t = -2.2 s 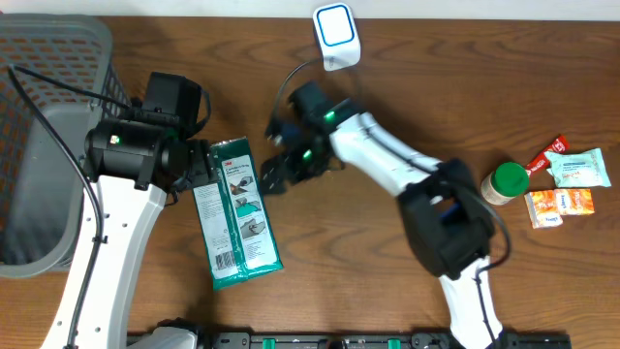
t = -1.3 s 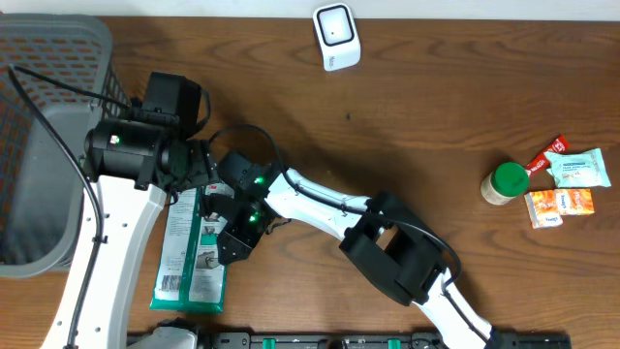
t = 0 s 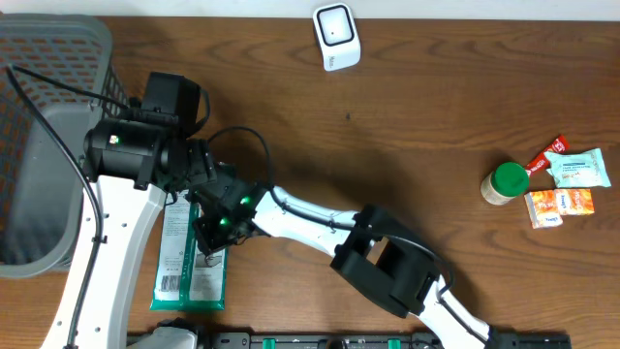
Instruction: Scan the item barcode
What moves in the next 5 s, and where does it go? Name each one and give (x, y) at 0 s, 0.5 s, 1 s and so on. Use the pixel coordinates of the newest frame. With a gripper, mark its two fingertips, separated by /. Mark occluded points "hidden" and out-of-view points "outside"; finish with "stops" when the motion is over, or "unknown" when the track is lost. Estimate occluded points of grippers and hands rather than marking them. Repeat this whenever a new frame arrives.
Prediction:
green 3M gloves packet: (192, 243) (227, 232) (262, 221) (297, 210) (299, 213) (299, 214) (299, 214) (281, 247) (263, 279) (263, 279) (262, 292)
right gripper: (201, 250)/(207, 254) (236, 238)/(242, 241) (270, 226)/(276, 228) (304, 213)/(310, 215) (300, 222)/(307, 224) (311, 183)/(318, 186) (300, 186)/(306, 190) (283, 233)/(288, 236) (270, 269)/(275, 271) (277, 243)/(282, 246) (266, 285)/(272, 287)

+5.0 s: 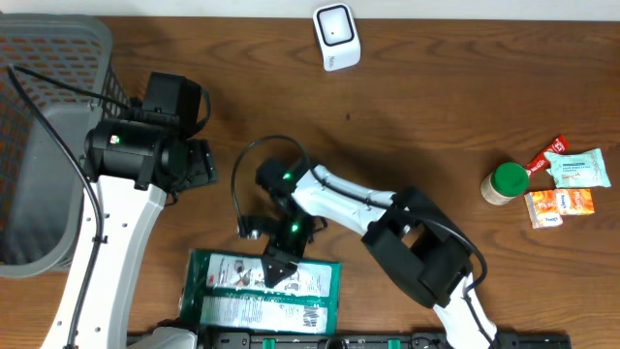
green 3M gloves packet: (262, 292) (261, 295) (260, 298) (260, 298) (260, 298) (260, 298) (260, 298) (277, 232) (283, 127) (280, 64) (281, 44)
right gripper: (266, 285)/(272, 287) (269, 287)/(275, 289) (271, 290)/(277, 291) (271, 290)/(277, 291) (271, 290)/(277, 291) (271, 290)/(277, 291) (271, 290)/(277, 291) (293, 227)/(298, 229) (310, 131)/(315, 134) (310, 69)/(315, 72) (299, 43)/(305, 44)

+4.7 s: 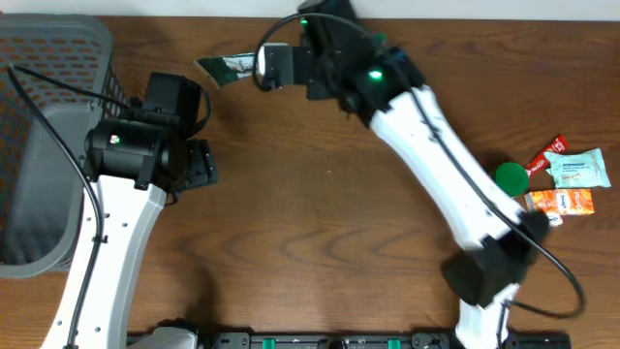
green 3M gloves packet: (274, 64) (286, 31) (291, 24) (295, 21) (364, 57) (449, 140) (455, 176) (462, 170) (451, 168) stops
jar with green lid: (505, 183) (505, 183) (505, 183) (505, 183) hidden (505, 183) (505, 183) hidden (533, 190) stops
right gripper: (300, 64)/(306, 66) (299, 28)/(305, 29) (301, 22)/(307, 22) (314, 24)/(320, 26) (382, 66)/(387, 70) (453, 146)/(457, 150) (456, 182)/(461, 185) (458, 180)/(475, 180) (448, 169)/(492, 166) (442, 159)/(500, 153) (442, 159)/(500, 153)

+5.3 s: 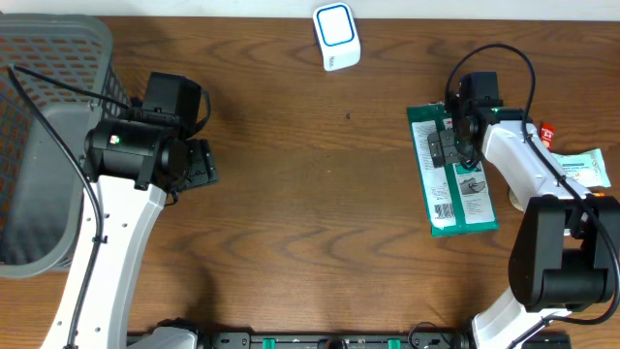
right gripper: (442, 159)/(500, 153) (442, 159)/(500, 153) (442, 159)/(500, 153) (442, 159)/(500, 153) (432, 160)/(490, 153) (401, 157)/(460, 146) (442, 158)/(520, 153) (500, 186)/(591, 187) (488, 202)/(570, 202) (447, 200)/(512, 195) (439, 200)/(501, 194)

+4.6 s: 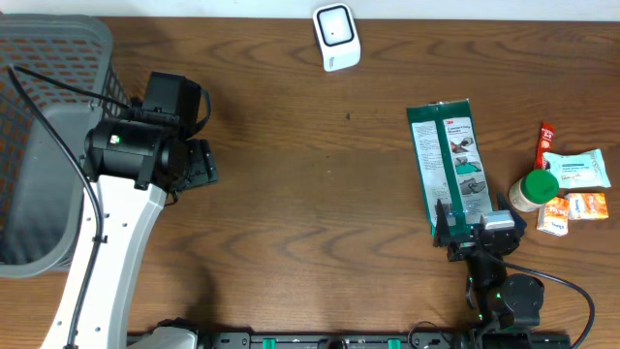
left gripper: (150, 179)/(205, 173) (150, 179)/(205, 173) (146, 181)/(201, 174) (70, 242)/(132, 219) outside outside (69, 205)/(122, 199) (125, 191)/(168, 179) (145, 204)/(188, 190) (153, 199)/(203, 195) (153, 198)/(204, 195)

